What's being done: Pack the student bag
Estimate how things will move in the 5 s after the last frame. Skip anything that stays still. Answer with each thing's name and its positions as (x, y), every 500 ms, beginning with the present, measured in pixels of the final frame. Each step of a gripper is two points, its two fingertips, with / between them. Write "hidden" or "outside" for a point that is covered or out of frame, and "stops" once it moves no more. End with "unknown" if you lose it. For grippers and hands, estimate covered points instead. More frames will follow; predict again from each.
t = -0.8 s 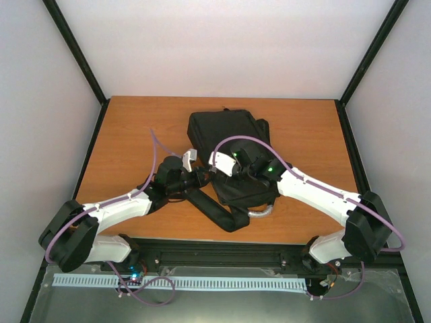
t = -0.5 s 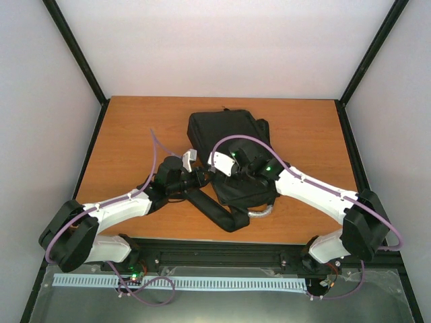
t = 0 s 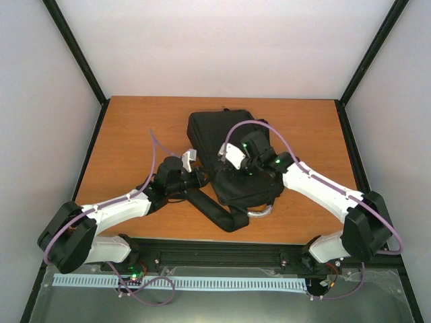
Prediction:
left gripper: (209, 175)/(210, 178) (207, 178)/(208, 181) (216, 172)/(217, 177) (210, 167)/(212, 174) (207, 164)/(209, 169) (205, 165)/(206, 170) (202, 167)/(204, 172) (201, 168)/(202, 173) (201, 169)/(202, 174) (203, 172)/(204, 176) (202, 173)/(203, 177)
right gripper: (230, 171)/(232, 174) (252, 164)/(253, 168) (233, 175)/(237, 180) (234, 178)/(239, 183) (233, 176)/(237, 181) (222, 176)/(225, 180) (213, 176)/(215, 179) (210, 177)/(211, 179) (215, 176)/(216, 179) (241, 171)/(242, 174) (260, 168)/(261, 171)

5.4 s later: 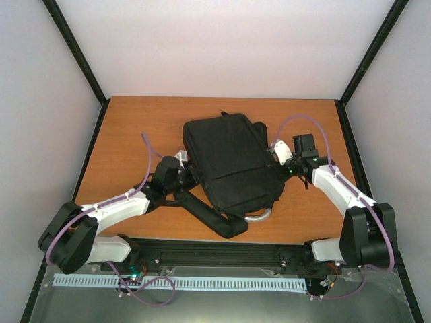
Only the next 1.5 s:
left gripper: (203, 174)/(204, 178) (198, 166)/(202, 177) (193, 158)/(195, 172) (183, 160)/(183, 177)
right gripper: (275, 166)/(276, 168) (276, 161)/(279, 171) (280, 154)/(286, 171) (285, 155)/(289, 175)

